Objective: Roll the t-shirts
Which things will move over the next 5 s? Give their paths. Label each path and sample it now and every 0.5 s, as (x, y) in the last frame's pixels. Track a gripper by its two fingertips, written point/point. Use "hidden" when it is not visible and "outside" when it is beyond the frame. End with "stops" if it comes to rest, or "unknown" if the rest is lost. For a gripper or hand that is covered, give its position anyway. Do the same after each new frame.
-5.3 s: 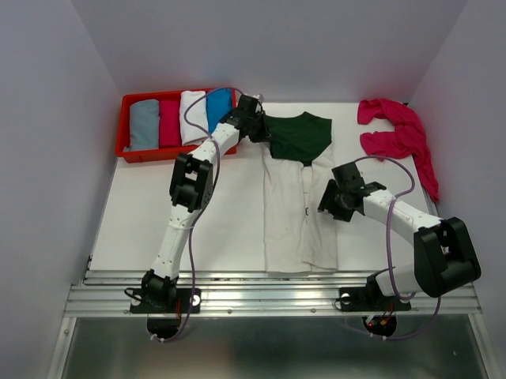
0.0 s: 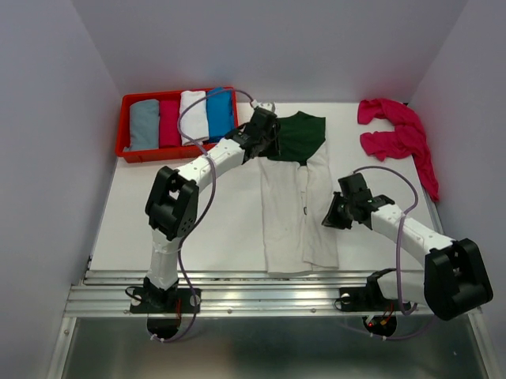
white and green t-shirt: (296, 193) (296, 189) (295, 186) (294, 182) (293, 179) (292, 175) (292, 175) (292, 175) (292, 172) (291, 165) (291, 161)
robot's left gripper: (269, 150)/(278, 150) (265, 174)/(273, 173) (264, 154)/(271, 153) (262, 156)/(272, 156) (250, 190)/(265, 187) (255, 233)/(266, 230) (259, 240)/(267, 237) (265, 242)/(265, 242) (267, 231)/(267, 231) (266, 213)/(266, 213) (263, 206)/(263, 206)
robot's right gripper: (322, 223)/(323, 224) (319, 222)/(324, 224) (309, 200)/(315, 203) (319, 201)/(331, 206) (324, 233)/(334, 239) (327, 241)/(327, 241) (326, 242)/(326, 242) (327, 243)/(327, 243) (330, 232)/(330, 232) (331, 217)/(331, 217) (329, 206)/(329, 206)

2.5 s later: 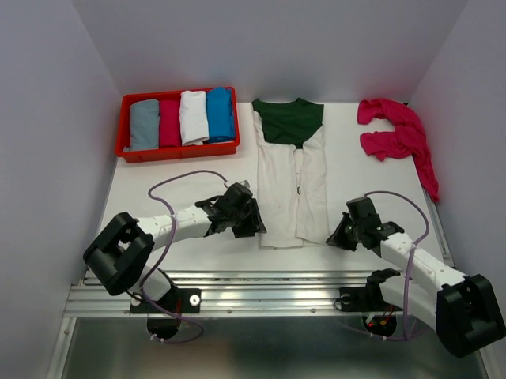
white and green t-shirt: (292, 175) (292, 175) (292, 175) (292, 172) (291, 165) stops
robot's left gripper: (255, 233)/(266, 230) (259, 240)/(267, 237) (265, 242)/(265, 242) (267, 231)/(267, 231) (266, 213)/(266, 213) (263, 206)/(263, 206) (257, 206)/(265, 203) (253, 200)/(261, 198) (265, 209)/(265, 209) (266, 193)/(266, 193) (263, 187)/(263, 187)
robot's right gripper: (327, 241)/(327, 241) (326, 242)/(326, 242) (327, 243)/(327, 243) (330, 232)/(330, 232) (331, 217)/(331, 217) (329, 206)/(329, 206) (321, 199)/(333, 205) (321, 215)/(321, 215) (307, 210)/(307, 210) (306, 196)/(306, 196) (311, 188)/(311, 188)

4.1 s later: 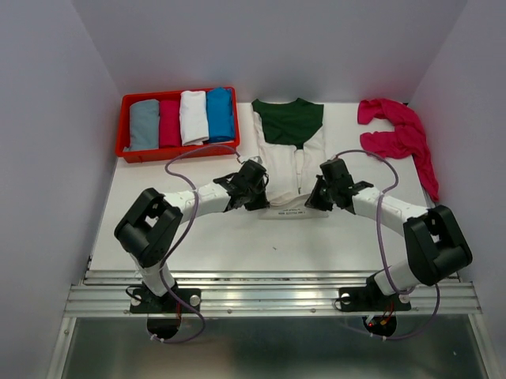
white and green t-shirt: (291, 161) (291, 161) (291, 161) (291, 161) (291, 161) (291, 161) (289, 167) (287, 173) stops
robot's left gripper: (268, 205)/(268, 205) (266, 192)/(266, 192) (259, 179)/(260, 179) (249, 208)/(258, 206) (254, 217)/(264, 213) (262, 216)/(262, 216) (261, 218)/(261, 218) (260, 227)/(260, 227) (259, 229)/(259, 229) (259, 229)/(259, 229) (259, 222)/(259, 222)
robot's right gripper: (306, 204)/(306, 204) (307, 196)/(307, 196) (314, 184)/(314, 184) (324, 209)/(335, 215) (322, 211)/(331, 217) (326, 216)/(326, 216) (326, 225)/(326, 225) (329, 232)/(329, 232) (321, 235)/(329, 242) (322, 232)/(322, 232) (326, 227)/(326, 227)

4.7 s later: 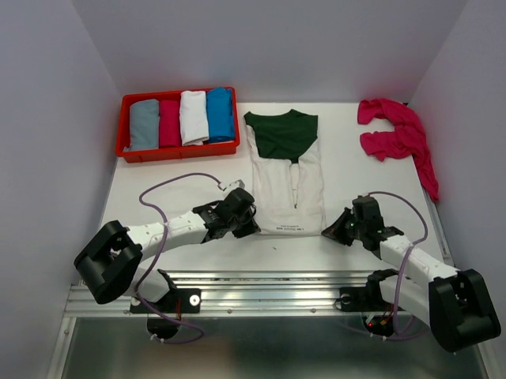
white and green t-shirt: (287, 174) (286, 170) (285, 166) (285, 163) stops
robot's left gripper: (259, 229)/(259, 229) (258, 219)/(258, 219) (257, 206)/(257, 206) (256, 196)/(256, 196) (246, 186)/(260, 181) (263, 180)/(263, 180) (266, 194)/(266, 194) (261, 187)/(261, 187) (267, 186)/(267, 186) (260, 196)/(260, 196) (256, 191)/(257, 191)
robot's right gripper: (323, 232)/(323, 232) (326, 220)/(326, 220) (325, 203)/(325, 203) (322, 193)/(322, 193) (317, 181)/(324, 186) (325, 179)/(325, 179) (317, 190)/(317, 190) (316, 186)/(316, 186) (304, 176)/(304, 176) (293, 193)/(293, 193) (324, 177)/(326, 178)

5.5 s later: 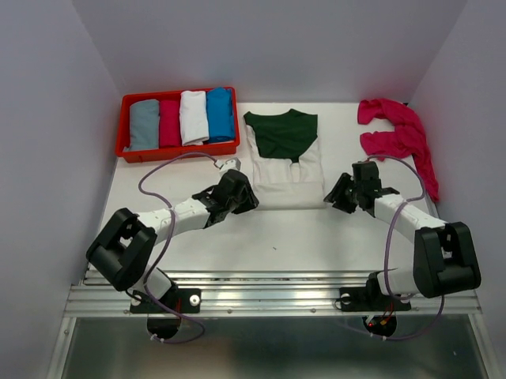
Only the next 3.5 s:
white and green t-shirt: (286, 161) (286, 161) (288, 163) (290, 192) (288, 195) (285, 198) (284, 194) (282, 187)
robot's left gripper: (250, 203)/(258, 201) (252, 207)/(261, 204) (259, 207)/(259, 207) (258, 240)/(258, 240) (260, 252)/(260, 252) (259, 253)/(259, 253) (254, 238)/(254, 238) (254, 216)/(254, 216)
robot's right gripper: (323, 199)/(331, 204) (318, 202)/(324, 205) (321, 209)/(321, 209) (324, 240)/(324, 240) (323, 247)/(330, 252) (327, 244)/(327, 244) (328, 227)/(328, 227) (326, 216)/(326, 216)

